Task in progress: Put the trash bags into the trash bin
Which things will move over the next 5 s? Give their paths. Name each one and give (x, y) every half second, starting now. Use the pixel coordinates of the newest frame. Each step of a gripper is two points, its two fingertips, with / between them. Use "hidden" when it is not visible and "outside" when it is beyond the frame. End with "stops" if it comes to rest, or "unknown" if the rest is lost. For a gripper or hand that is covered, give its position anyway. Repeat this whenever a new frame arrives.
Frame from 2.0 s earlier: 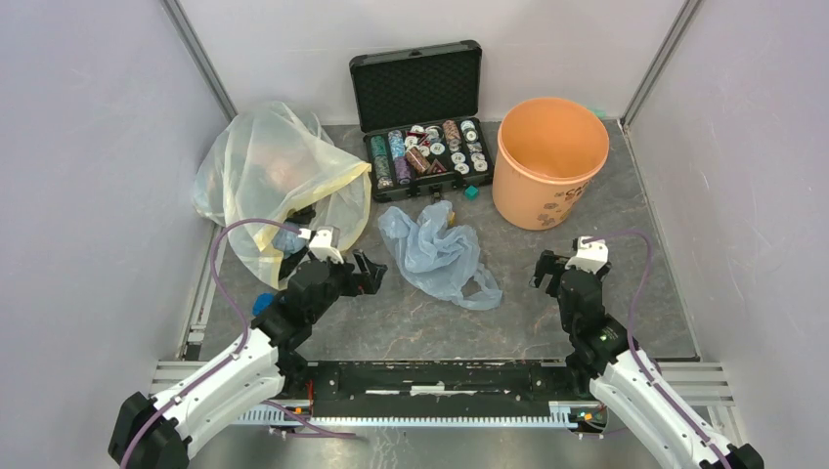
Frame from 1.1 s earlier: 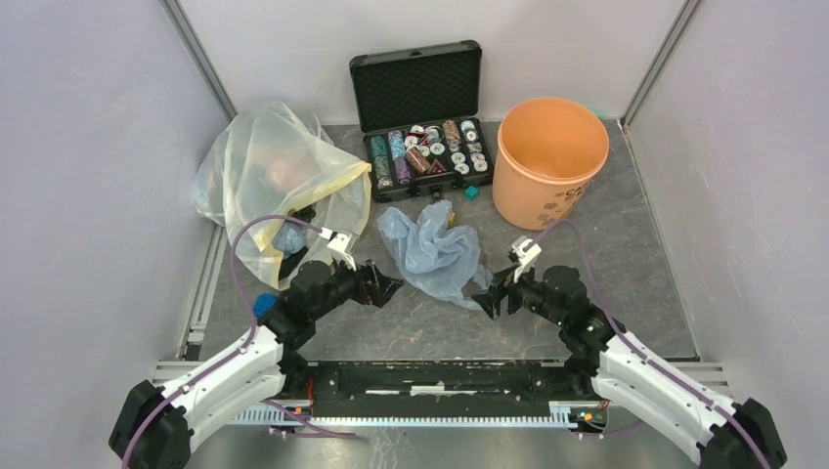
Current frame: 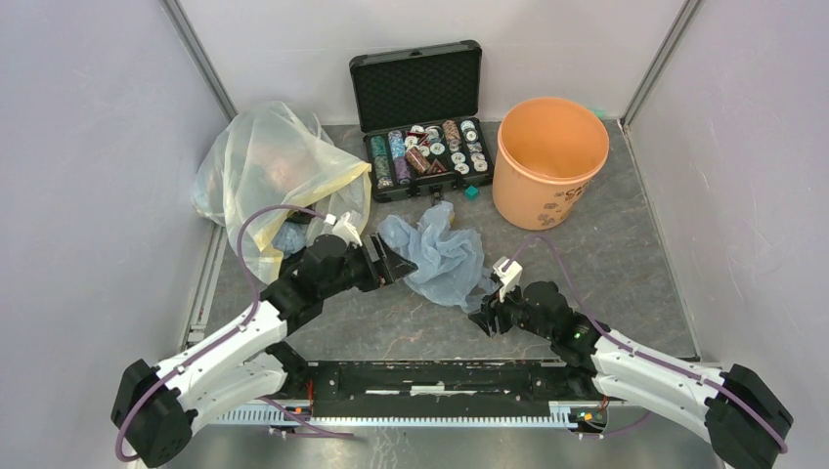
blue plastic trash bag: (438, 258) (438, 258) (421, 251) (408, 250) (394, 255) (392, 261) (377, 267) (358, 287) (371, 281) (376, 271) (377, 275)
robot's left gripper: (395, 273)/(415, 266) (416, 282)/(419, 281) (397, 216)/(397, 216) (372, 206)/(372, 206) (385, 220)/(385, 220) (386, 224)/(386, 224) (365, 220)/(365, 220) (390, 187)/(390, 187) (424, 191)/(424, 191) (409, 182)/(409, 182) (401, 189)/(401, 189)
robot's right gripper: (468, 315)/(482, 301) (469, 317)/(481, 305) (486, 301)/(487, 300) (496, 294)/(509, 288) (466, 292)/(491, 272) (436, 273)/(455, 249) (441, 264)/(441, 264) (411, 319)/(411, 319) (416, 305)/(434, 277) (428, 334)/(440, 314) (403, 336)/(423, 306)

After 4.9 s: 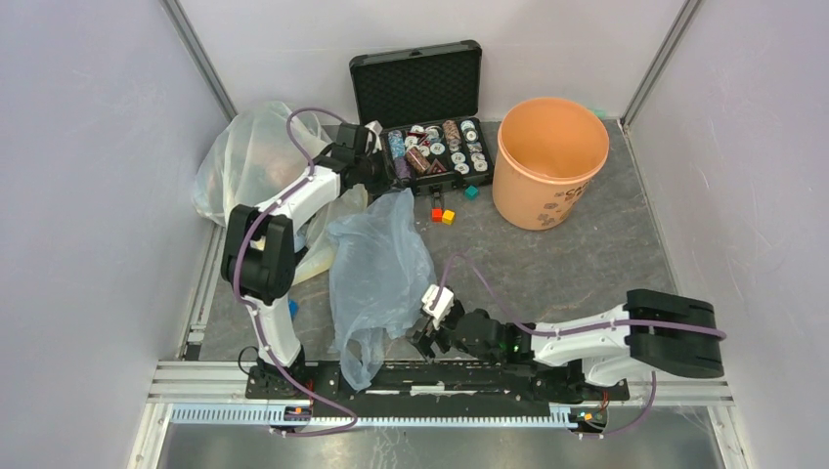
blue plastic trash bag: (377, 275) (376, 279) (385, 273) (390, 264) (387, 260) (386, 259) (386, 259) (391, 253) (413, 253) (436, 274) (443, 295)
robot's left gripper: (404, 188)/(404, 188) (398, 194)/(398, 194) (391, 187)/(391, 187) (397, 172)/(397, 172) (382, 156)/(404, 142) (357, 228)/(386, 221) (328, 282)/(357, 273) (353, 295)/(370, 286) (384, 288)/(384, 288) (415, 312)/(415, 312) (402, 321)/(402, 321)
robot's right gripper: (406, 336)/(425, 307) (385, 325)/(402, 306) (435, 304)/(435, 304) (468, 311)/(468, 311) (446, 310)/(446, 310) (443, 309)/(443, 309) (431, 320)/(457, 296) (434, 308)/(463, 279) (444, 291)/(475, 265) (467, 277)/(503, 256) (453, 280)/(483, 260)

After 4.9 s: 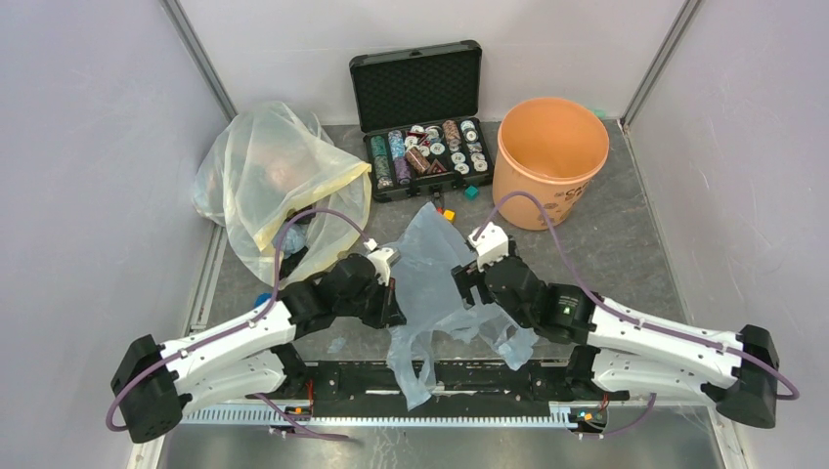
blue plastic trash bag: (444, 295) (441, 293) (443, 279) (443, 268) (439, 261) (436, 260) (439, 261) (449, 260) (452, 259) (449, 260) (444, 262)
robot's left gripper: (405, 320)/(405, 320) (397, 319)/(397, 319) (416, 285)/(417, 285) (374, 283)/(404, 290) (373, 314)/(399, 317) (381, 333)/(402, 336) (393, 334)/(393, 334) (396, 310)/(396, 310) (396, 312)/(396, 312) (385, 304)/(402, 310) (371, 289)/(394, 296)
robot's right gripper: (458, 278)/(490, 259) (458, 275)/(464, 272) (464, 276)/(464, 276) (478, 254)/(478, 254) (470, 240)/(470, 240) (466, 238)/(466, 238) (455, 236)/(467, 232) (427, 267)/(442, 234) (422, 294)/(426, 262) (403, 278)/(403, 278) (400, 253)/(400, 253)

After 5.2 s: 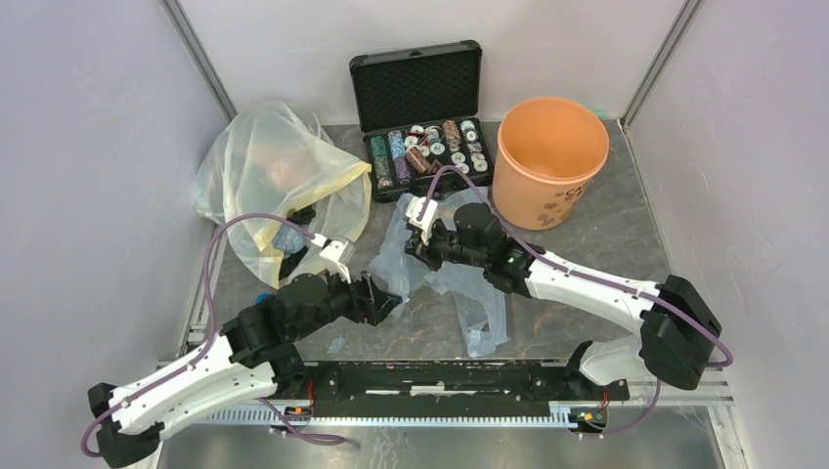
blue plastic trash bag: (443, 262) (443, 260) (440, 259) (435, 257) (435, 257) (429, 255) (430, 214) (465, 138) (500, 158) (501, 167) (499, 184)
robot's left gripper: (378, 287)/(400, 296) (394, 286)/(411, 296) (395, 284)/(395, 284) (391, 281)/(391, 281) (389, 283)/(389, 283) (386, 278)/(386, 278) (380, 209)/(380, 209) (414, 151)/(414, 151) (464, 141)/(464, 141) (458, 129)/(458, 129) (460, 124)/(460, 124)
robot's right gripper: (401, 248)/(401, 248) (398, 243)/(398, 243) (403, 248)/(413, 229) (445, 264)/(472, 234) (459, 299)/(481, 269) (458, 263)/(459, 263) (456, 184)/(456, 184) (528, 119)/(528, 119) (542, 147)/(542, 147) (490, 156)/(539, 137) (528, 125)/(586, 104)

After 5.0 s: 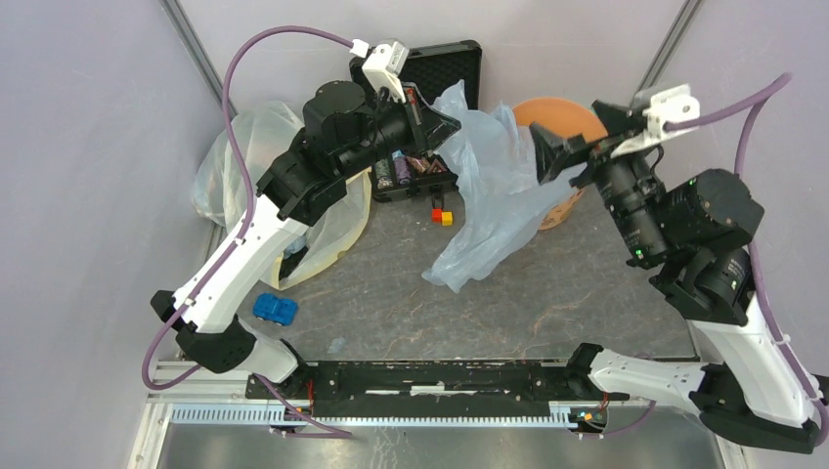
blue plastic trash bag: (499, 185) (496, 187) (500, 185) (502, 185) (517, 180) (520, 179) (519, 177) (521, 179) (521, 179) (502, 205) (474, 260)
orange trash bin: (549, 163) (549, 163) (549, 163) (549, 163) (549, 163) (549, 163) (549, 163) (549, 163) (549, 163) (533, 189) (490, 230)
robot's left gripper: (461, 124)/(461, 124) (463, 128)/(463, 128) (464, 132)/(464, 132) (465, 135)/(465, 135) (467, 132)/(467, 132) (480, 137)/(480, 137) (476, 141)/(476, 141) (476, 129)/(476, 129) (477, 131)/(477, 131) (462, 132)/(462, 132) (424, 157)/(424, 157)
robot's right gripper: (532, 119)/(591, 99) (521, 111)/(572, 96) (532, 132)/(566, 128) (530, 153)/(532, 153) (557, 131)/(557, 131) (546, 161)/(546, 161) (544, 158)/(550, 157) (578, 117)/(620, 114) (586, 142)/(601, 141) (586, 170)/(588, 169) (531, 202)/(533, 202)

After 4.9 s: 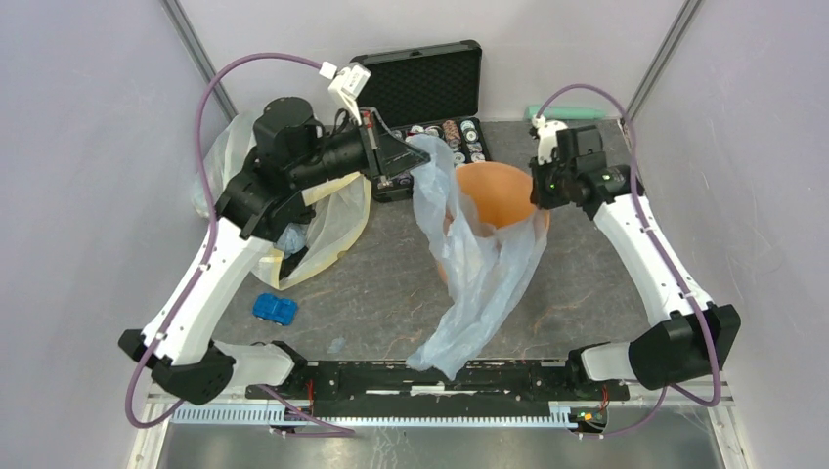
blue plastic trash bag: (477, 259) (457, 263) (453, 266) (450, 267) (442, 264) (446, 239) (462, 205) (475, 207) (474, 217) stops
robot's left gripper: (429, 156)/(429, 156) (405, 166)/(405, 166) (401, 173)/(401, 173) (400, 177)/(400, 177) (400, 177)/(400, 177) (399, 175)/(399, 175) (415, 171)/(415, 171) (426, 166)/(426, 166) (432, 168)/(432, 168) stops
robot's right gripper: (536, 198)/(537, 198) (514, 203)/(545, 195) (504, 212)/(530, 190) (465, 253)/(484, 218) (431, 276)/(440, 252) (465, 218)/(467, 216) (466, 168)/(495, 147) (479, 185)/(510, 150) (484, 224)/(510, 189) (496, 241)/(514, 201) (507, 248)/(511, 233)

